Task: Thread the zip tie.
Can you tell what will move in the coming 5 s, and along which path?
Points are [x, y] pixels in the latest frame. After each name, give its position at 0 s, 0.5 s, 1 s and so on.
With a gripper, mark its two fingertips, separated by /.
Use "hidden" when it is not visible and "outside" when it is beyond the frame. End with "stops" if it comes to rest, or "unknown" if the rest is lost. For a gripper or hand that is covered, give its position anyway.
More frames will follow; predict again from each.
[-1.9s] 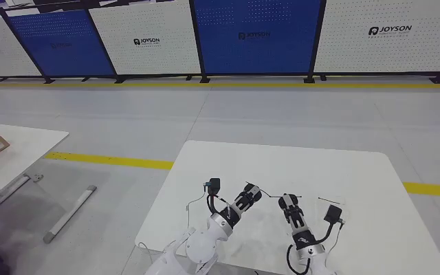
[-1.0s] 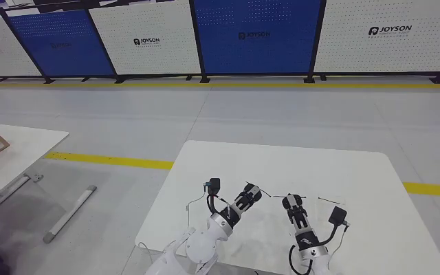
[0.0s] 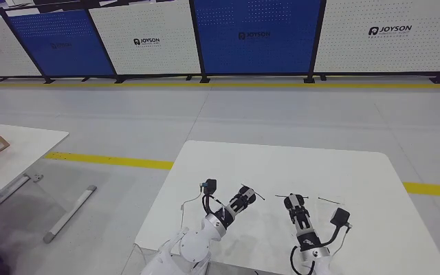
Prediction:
black zip tie: [292, 197] [287, 200] [283, 202] [282, 200] stops
robot's right gripper: [290, 194]/[290, 194] [289, 200]/[289, 200] [282, 199]/[282, 199] stops

